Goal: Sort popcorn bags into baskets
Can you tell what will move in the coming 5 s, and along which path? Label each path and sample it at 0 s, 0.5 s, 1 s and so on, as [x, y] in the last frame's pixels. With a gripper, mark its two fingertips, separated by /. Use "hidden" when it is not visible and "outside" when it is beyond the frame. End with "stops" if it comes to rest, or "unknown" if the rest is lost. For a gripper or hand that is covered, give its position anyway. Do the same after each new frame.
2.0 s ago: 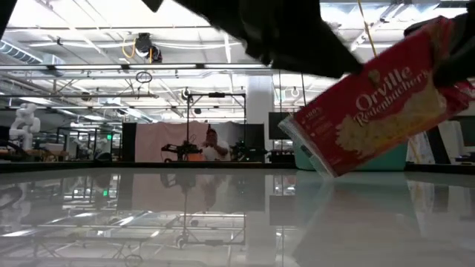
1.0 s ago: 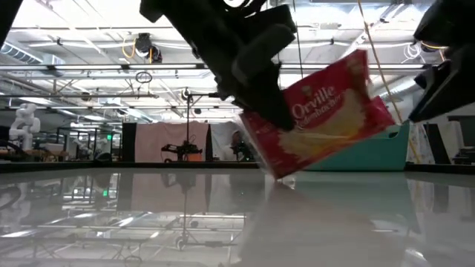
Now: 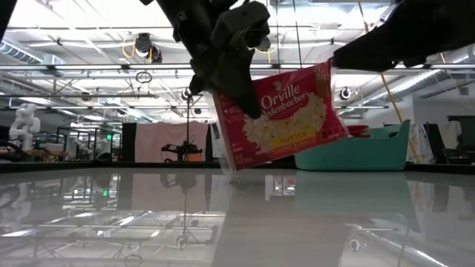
red popcorn bag: [279, 116] [281, 121] [282, 123] [292, 130] [323, 138] [345, 134] [344, 140] [344, 140] [346, 140] stops
robot's left gripper: [254, 115]/[255, 115] [255, 116]/[256, 116] [255, 116]/[256, 115] [256, 114]/[261, 111] [252, 112]/[265, 110] [269, 128]/[282, 121] [267, 135]/[287, 127] [302, 134]/[313, 130] [325, 130]/[327, 129] [324, 135]/[326, 134] [326, 133]/[327, 133]
robot's right gripper: [339, 55]/[334, 62] [316, 78]/[317, 82] [312, 83]/[310, 86] [320, 98]/[319, 98] [361, 112]/[361, 112] [376, 105]/[375, 105] [375, 114]/[374, 115] [373, 113]/[373, 113] [375, 109]/[374, 110] [406, 135]/[396, 139] [396, 122]/[388, 126]

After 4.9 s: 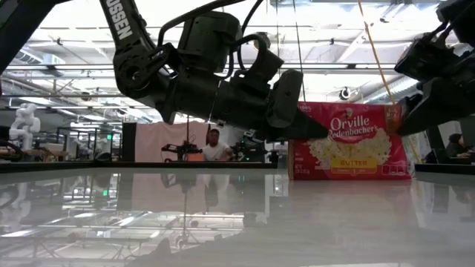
red popcorn bag: [349, 141] [350, 140] [352, 138] [357, 116] [356, 60] [340, 25] [323, 44] [324, 73] [328, 99] [331, 107] [333, 114]
robot's left gripper: [325, 134]/[327, 134] [326, 133]/[328, 132] [322, 132]/[331, 128] [289, 95]/[306, 87] [270, 104]/[283, 98] [284, 81]/[295, 74] [289, 74]/[300, 65] [292, 62]/[303, 50] stops
robot's right gripper: [399, 126]/[390, 130] [387, 111]/[383, 113] [384, 109]/[384, 109] [383, 90]/[383, 90] [383, 29]/[383, 29] outside [337, 15]/[337, 15] [334, 59]/[334, 59] [341, 80]/[341, 80] [341, 88]/[341, 88] [343, 99]/[345, 100]

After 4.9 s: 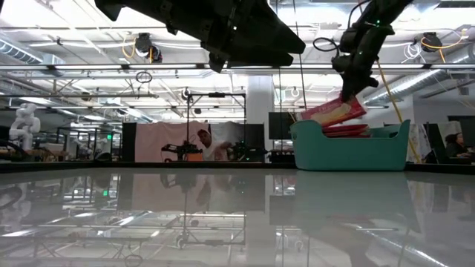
red popcorn bag: [332, 113] [336, 117] [340, 122] [342, 125] stops
robot's left gripper: [292, 60]/[303, 48] [292, 60]/[302, 49] [292, 61]/[302, 49] [291, 66]/[302, 56] [291, 65]/[302, 54] [290, 66]/[300, 56] [289, 72]/[300, 62] [290, 71]/[300, 61] [288, 56]/[298, 48] [234, 67]/[235, 66] [203, 105]/[203, 105]
robot's right gripper: [344, 97]/[346, 97] [337, 102]/[341, 103] [349, 94]/[351, 97] [360, 118]/[360, 118] [361, 119]/[361, 119] [360, 109]/[360, 109] [356, 124]/[356, 124] [359, 120]/[360, 120] [350, 69]/[350, 69] [335, 50]/[335, 51] [345, 84]/[345, 84]

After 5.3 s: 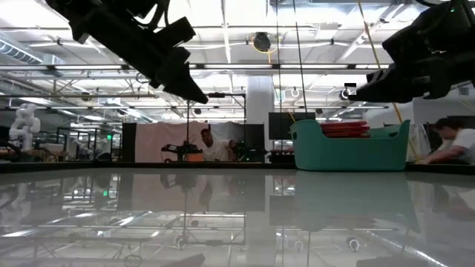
robot's left gripper: [207, 102]/[207, 102] [193, 107]/[193, 107] [159, 94]/[159, 94] [141, 86]/[141, 86] [138, 90]/[138, 90] [138, 89]/[138, 89] [139, 84]/[139, 84] [139, 68]/[138, 68] [134, 64]/[134, 64] stops
robot's right gripper: [352, 91]/[351, 91] [364, 94]/[364, 94] [369, 88]/[369, 88] [379, 81]/[378, 81] [371, 77]/[370, 78] [380, 71]/[380, 71] [385, 67]/[385, 67] [388, 64]/[388, 64] [373, 72]/[373, 72] [367, 79]/[367, 79] [372, 77]/[372, 77]

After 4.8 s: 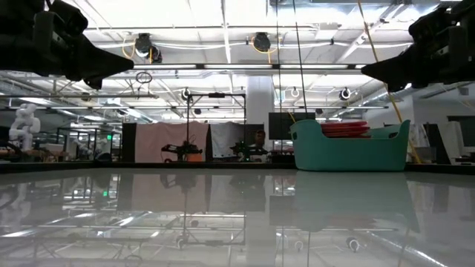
robot's left gripper: [134, 64]/[134, 64] [134, 64]/[134, 64] [134, 56]/[134, 56] [118, 48]/[118, 48] [109, 59]/[109, 59] [109, 61]/[108, 60] [113, 58]/[113, 58] stops

